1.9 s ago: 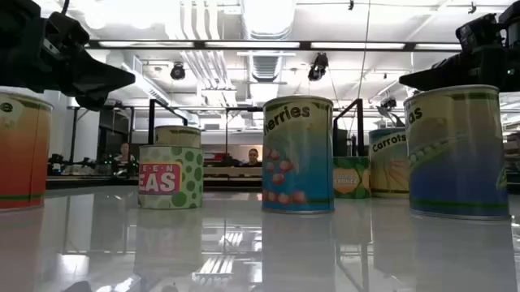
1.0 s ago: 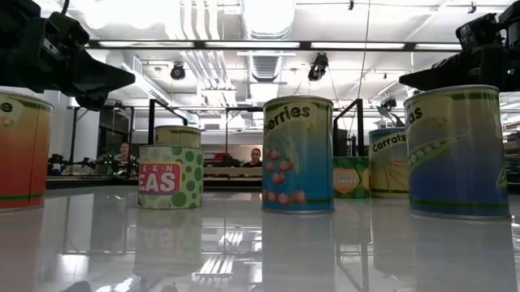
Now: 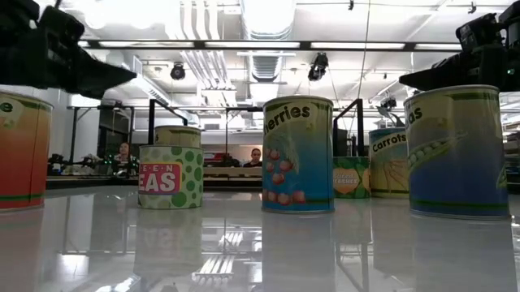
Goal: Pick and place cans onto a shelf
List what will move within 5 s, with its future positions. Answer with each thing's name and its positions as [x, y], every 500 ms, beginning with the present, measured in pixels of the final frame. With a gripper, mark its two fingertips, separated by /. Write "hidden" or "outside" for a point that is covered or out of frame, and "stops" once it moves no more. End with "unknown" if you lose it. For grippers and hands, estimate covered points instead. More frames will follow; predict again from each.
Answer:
robot's left gripper: [136, 75]/[136, 75] [125, 7]/[125, 7] outside [57, 43]/[57, 43] outside [33, 66]/outside [28, 96]/outside [23, 95]/outside [18, 95]/outside [33, 100]/outside [48, 104]/outside
robot's right gripper: [400, 91]/[400, 91] [399, 89]/[399, 89] [398, 81]/[398, 81] [408, 19]/[408, 20] [410, 13]/[410, 13] [408, 18]/[408, 18] [407, 21]/[407, 21] stops

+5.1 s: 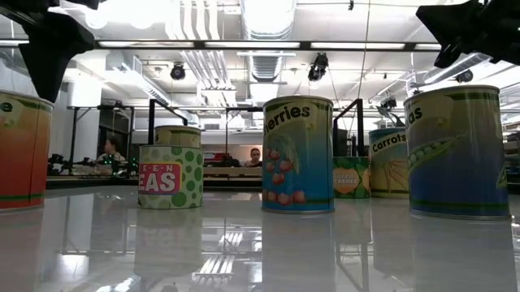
orange pineapple can: [18, 149] [18, 149] [127, 74] [196, 93] [197, 138] [211, 146] [212, 144] [213, 141] [216, 148] stops
robot's left gripper: [48, 105]/outside [37, 120]/outside [115, 63]/[73, 44] [192, 87]/[193, 82] [194, 122]/[190, 122] [206, 130]/[204, 135] [205, 131]/[203, 134] [208, 126]/[207, 128] [208, 119]/[206, 120] [224, 112]/[225, 112] [216, 127]/[216, 128]
robot's right gripper: [405, 25]/[405, 25] [405, 25]/[405, 25] [405, 25]/[405, 25] [403, 32]/[403, 32] [401, 38]/[401, 38] [401, 38]/[401, 38] [400, 40]/[400, 41] stops

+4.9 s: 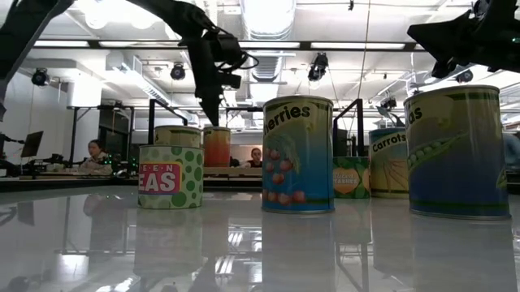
robot's left gripper: [216, 126]/[216, 127] [217, 118]/[217, 118] [225, 108]/[225, 108] [218, 118]/[218, 118] [211, 131]/[211, 131] [213, 125]/[213, 125] [219, 111]/[219, 111] [213, 127]/[213, 127] [208, 128]/[208, 128] stops
robot's right gripper: [399, 44]/[399, 44] [397, 50]/[397, 51] [369, 25]/[369, 25] [315, 36]/[315, 36] [275, 48]/[275, 48] [246, 83]/[246, 83] [229, 118]/[229, 118] [224, 135]/[224, 135] [229, 135]/[229, 135] [231, 131]/[231, 131] [227, 135]/[227, 135]

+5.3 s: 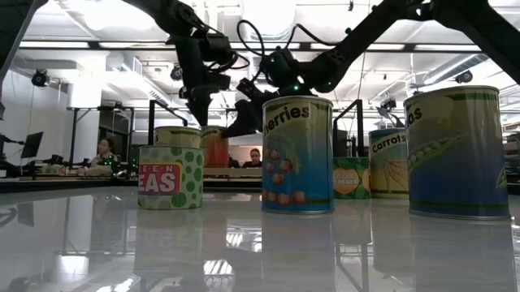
orange pineapple can: [214, 148] [210, 148] [207, 148] [205, 147] [203, 147] [200, 145] [194, 143] [188, 144] stops
robot's left gripper: [205, 128]/[205, 128] [202, 128]/[202, 128] [199, 128]/[199, 128] [201, 123]/[201, 123] [207, 131]/[207, 131] [203, 129]/[203, 129] [196, 125]/[196, 125] [192, 122]/[192, 122] [200, 83]/[200, 83] [184, 98]/[182, 96] [187, 124]/[182, 124]
robot's right gripper: [223, 135]/[223, 135] [224, 136]/[224, 136] [224, 135]/[224, 135] [237, 126]/[237, 126] [265, 100]/[265, 100] [294, 73]/[294, 73] [303, 66]/[303, 66] stops

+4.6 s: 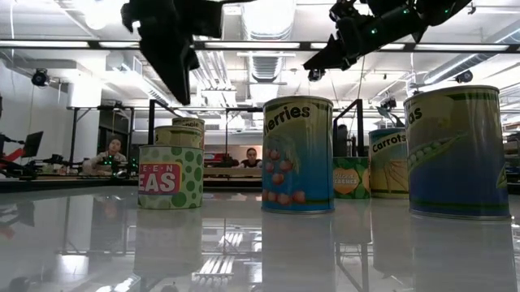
blue and yellow peas can: [177, 161] [177, 161] [179, 161] [208, 146] [216, 135] [224, 124] [228, 125] [232, 134] [233, 142] [231, 144] [231, 145]
robot's left gripper: [185, 105]/[182, 103] [185, 129]/[180, 129] [181, 132]/[181, 132] [201, 111]/[201, 111] [235, 72]/[235, 72] [221, 98]/[221, 98] [220, 103]/[220, 103] [221, 110]/[221, 110] [229, 120]/[229, 120] [225, 124]/[225, 124] [224, 124]/[224, 124]

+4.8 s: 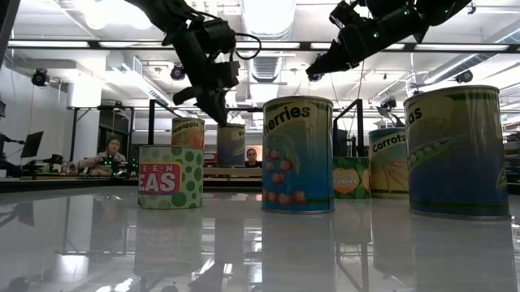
blue and yellow peas can: [231, 145] [230, 146] [230, 147] [230, 147] [228, 147] [225, 148] [218, 147] stops
robot's left gripper: [224, 124]/[224, 124] [226, 122]/[223, 124] [242, 110]/[240, 111] [225, 123]/[225, 123] [234, 108]/[234, 108] [218, 128]/[218, 128] [215, 127]/[215, 127] [209, 120]/[209, 120] [210, 124]/[210, 124] [210, 124]/[209, 124] [214, 114]/[212, 115]

